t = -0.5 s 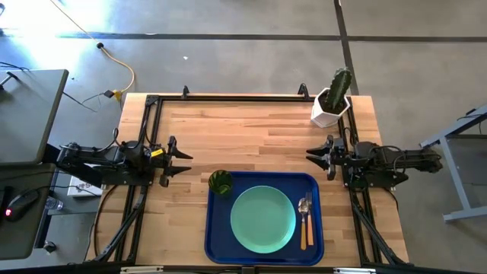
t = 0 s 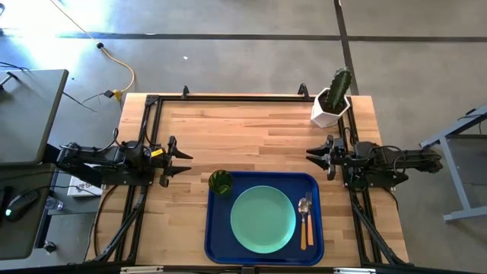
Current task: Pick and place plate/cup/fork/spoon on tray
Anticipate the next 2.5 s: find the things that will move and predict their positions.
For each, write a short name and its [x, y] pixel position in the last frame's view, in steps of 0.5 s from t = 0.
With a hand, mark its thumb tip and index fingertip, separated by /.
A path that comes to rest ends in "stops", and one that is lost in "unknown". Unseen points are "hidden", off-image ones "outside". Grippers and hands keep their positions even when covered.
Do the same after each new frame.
human hand: outside outside [0, 238]/[2, 228] [0, 212]/[15, 196] stops

